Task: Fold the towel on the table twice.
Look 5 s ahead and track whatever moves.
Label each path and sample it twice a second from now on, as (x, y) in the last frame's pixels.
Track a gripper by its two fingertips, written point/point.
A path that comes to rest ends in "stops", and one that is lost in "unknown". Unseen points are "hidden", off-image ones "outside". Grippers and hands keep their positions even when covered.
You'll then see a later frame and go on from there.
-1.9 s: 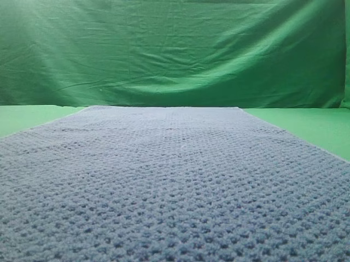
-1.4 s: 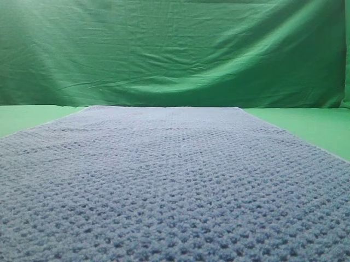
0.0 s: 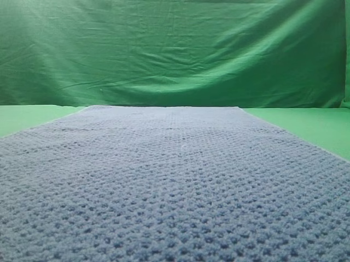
left gripper: outside outside outside outside outside outside (9, 81)/(22, 78) (12, 103)/(28, 101) (10, 118)/(37, 118) (4, 126)/(48, 127) (2, 130)/(52, 130)
right gripper: outside outside outside outside outside outside (296, 64)/(309, 66) (278, 89)/(307, 91) (266, 109)/(308, 110) (260, 124)/(310, 125) (257, 130)/(307, 133)

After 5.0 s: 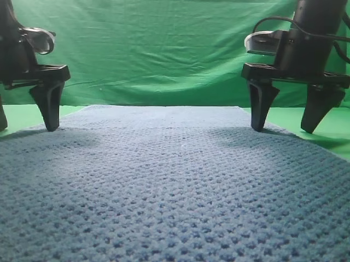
blue knitted towel: (174, 184) (174, 183) (171, 152) (168, 121) (162, 55) (166, 55) (164, 56) (163, 60) (168, 64) (171, 78) (174, 94)
left gripper: (2, 130)/(52, 130) (9, 130)/(50, 129) (35, 81)/(57, 80) (60, 34)/(65, 34) outside outside outside outside outside outside outside
right gripper: (257, 130)/(307, 133) (263, 129)/(294, 130) (256, 80)/(274, 80) (250, 33)/(255, 33) outside outside outside outside outside outside (340, 13)/(347, 14)

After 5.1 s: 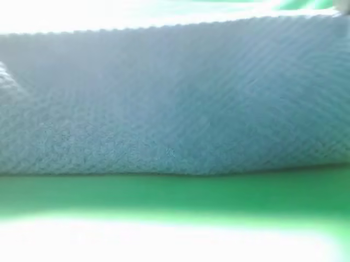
blue knitted towel: (175, 96) (172, 110) (174, 127) (174, 130) stops
left gripper: outside (36, 64)/(41, 63) (54, 98)/(59, 97) (53, 106)/(58, 105) (25, 94)/(59, 92) outside outside outside outside outside outside
right gripper: (340, 13)/(347, 14) (296, 51)/(301, 52) (278, 90)/(283, 91) (271, 106)/(276, 106) (267, 92)/(298, 90) outside outside outside outside outside outside

